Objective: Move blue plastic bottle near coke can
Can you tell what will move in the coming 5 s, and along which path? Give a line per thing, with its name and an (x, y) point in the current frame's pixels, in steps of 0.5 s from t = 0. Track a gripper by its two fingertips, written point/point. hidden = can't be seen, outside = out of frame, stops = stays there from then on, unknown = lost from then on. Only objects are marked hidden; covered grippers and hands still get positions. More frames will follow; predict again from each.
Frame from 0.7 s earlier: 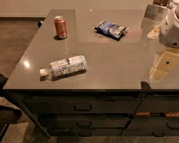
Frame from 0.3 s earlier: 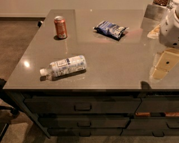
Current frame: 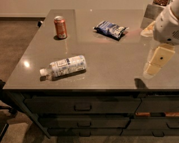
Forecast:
blue-labeled plastic bottle: (65, 66) (65, 66) (65, 66) (65, 66) (65, 66) (65, 66) (65, 66) (66, 63) (67, 53) (66, 44) (65, 39)
robot gripper: (147, 76)/(141, 34) (129, 68)/(123, 29) (111, 67)/(104, 30) (96, 70)/(88, 35) (86, 74)/(77, 41) (79, 76)/(70, 47) (75, 75)/(68, 52) (74, 65)/(70, 53) (73, 54)/(71, 44) (71, 45)/(70, 37) (68, 42)/(68, 34)

